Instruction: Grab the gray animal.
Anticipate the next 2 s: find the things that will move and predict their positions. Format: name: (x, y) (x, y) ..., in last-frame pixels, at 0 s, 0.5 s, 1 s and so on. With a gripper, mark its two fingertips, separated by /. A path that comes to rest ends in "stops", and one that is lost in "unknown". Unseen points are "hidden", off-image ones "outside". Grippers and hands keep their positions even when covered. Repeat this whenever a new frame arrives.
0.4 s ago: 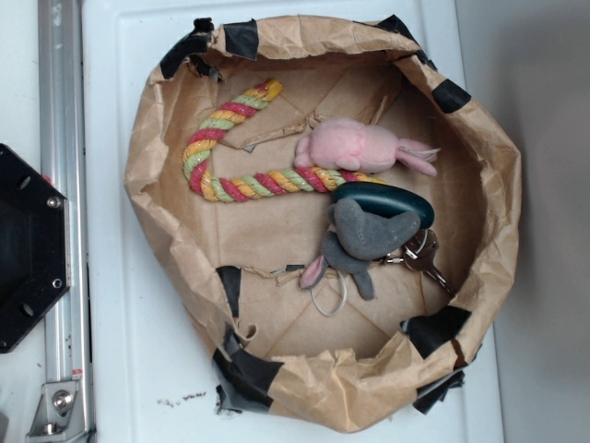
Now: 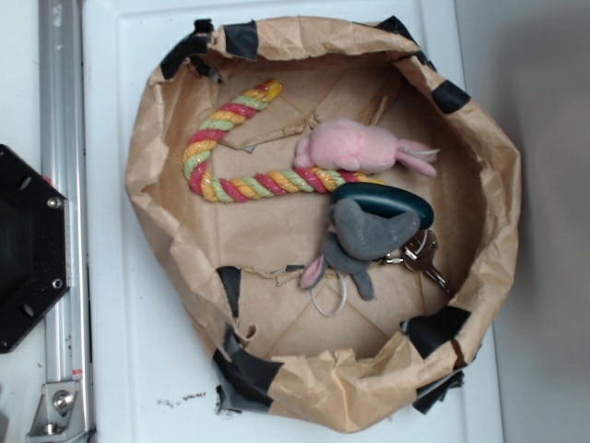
gray plush animal: (361, 242) (361, 242) (358, 245) (353, 249) (350, 251)
dark green oval object: (383, 205) (383, 205) (393, 197) (405, 186) (413, 180)
black robot gripper: outside (378, 273)/(337, 319) (380, 247)/(350, 305) (383, 215)/(366, 286) (385, 196)/(376, 275)

